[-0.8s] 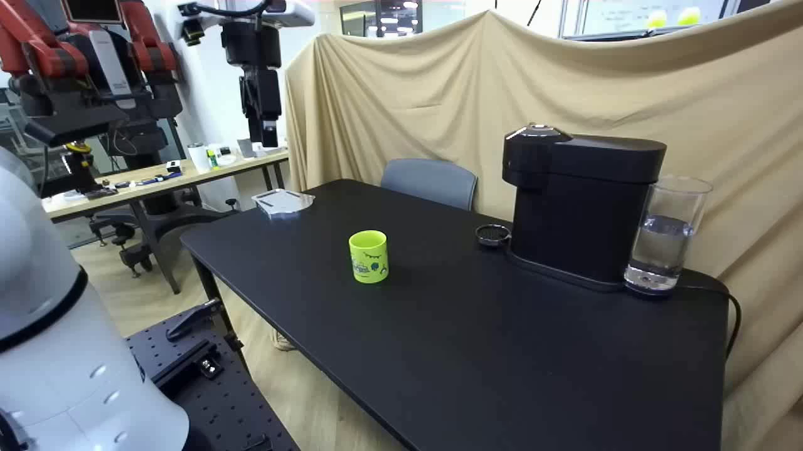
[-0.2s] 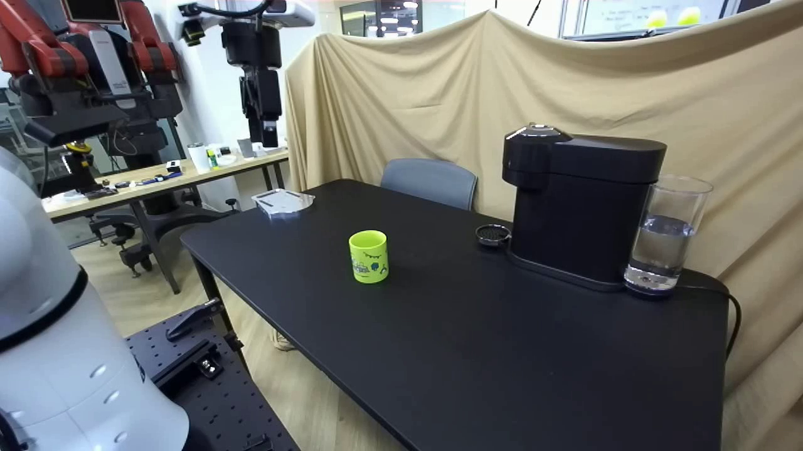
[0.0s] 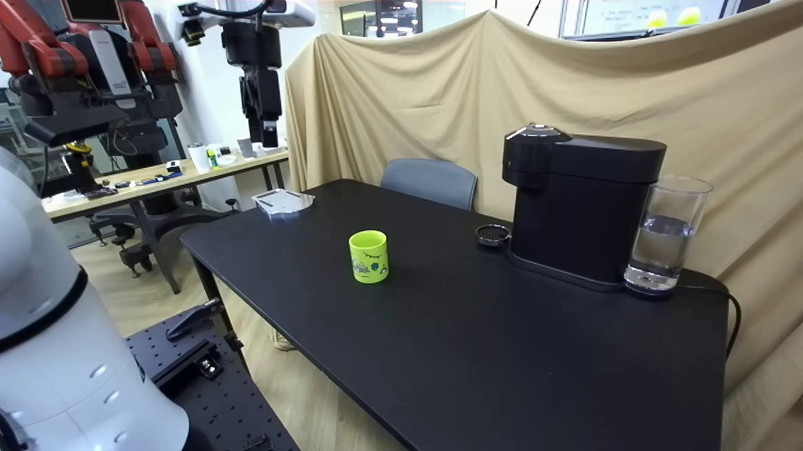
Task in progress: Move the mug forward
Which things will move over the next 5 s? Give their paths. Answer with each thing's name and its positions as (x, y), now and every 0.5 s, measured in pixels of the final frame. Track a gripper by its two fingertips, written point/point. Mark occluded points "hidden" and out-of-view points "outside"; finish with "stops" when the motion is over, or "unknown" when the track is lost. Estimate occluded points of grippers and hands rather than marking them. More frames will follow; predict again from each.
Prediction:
lime green printed mug: (369, 257) (369, 257) (369, 257) (369, 257) (369, 257) (369, 257) (369, 257) (368, 257) (367, 255) (382, 242) (403, 231)
black robot gripper: (256, 140)/(270, 145) (304, 150)/(323, 155) (351, 176)/(375, 186) (373, 190)/(398, 200) (368, 208)/(392, 220) (364, 230)/(386, 242) (367, 245)/(386, 257) (373, 250)/(382, 259) (374, 251)/(377, 255) (388, 237)/(391, 241) (410, 225)/(412, 229)

